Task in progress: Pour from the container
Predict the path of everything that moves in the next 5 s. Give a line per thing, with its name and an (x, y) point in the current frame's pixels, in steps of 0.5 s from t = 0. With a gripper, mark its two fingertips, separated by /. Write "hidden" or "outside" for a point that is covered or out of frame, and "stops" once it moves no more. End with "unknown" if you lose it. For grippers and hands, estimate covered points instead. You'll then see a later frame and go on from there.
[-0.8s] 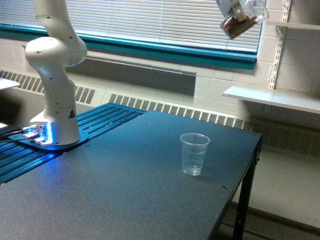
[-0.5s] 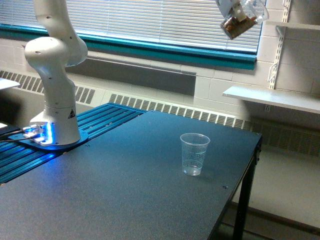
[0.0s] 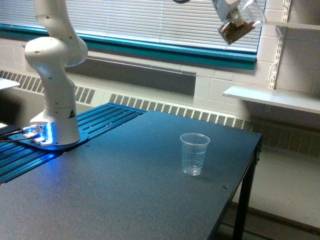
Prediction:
clear glass container: (242, 23) (225, 40) (208, 57) (191, 74) (179, 85) (172, 96) (169, 103) (169, 107) (168, 111) (169, 113) (170, 115)
brown almonds: (236, 32) (219, 49) (202, 67) (185, 84) (173, 94) (165, 104) (163, 111) (163, 115) (163, 118) (164, 119) (167, 121)
gripper: (238, 28)/(237, 28) (224, 45)/(224, 45) (206, 62)/(206, 62) (188, 79)/(188, 79) (175, 91)/(175, 91) (169, 100)/(169, 100) (165, 109)/(165, 109) (166, 111)/(166, 112) (165, 113)/(165, 114) (166, 115)/(166, 115) (167, 116)/(166, 116)

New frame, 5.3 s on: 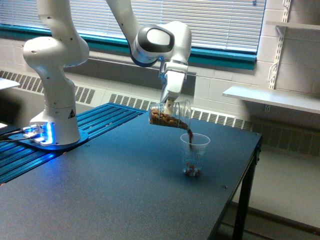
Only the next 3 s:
clear glass container: (170, 115) (172, 114) (174, 111) (175, 110) stops
brown almonds: (170, 123) (175, 130) (181, 140) (186, 150) (191, 158) (194, 162) (195, 164)
gripper: (168, 116)/(167, 116) (170, 115)/(169, 115) (171, 113)/(171, 113) (172, 111)/(172, 111) (173, 110)/(172, 111) stops

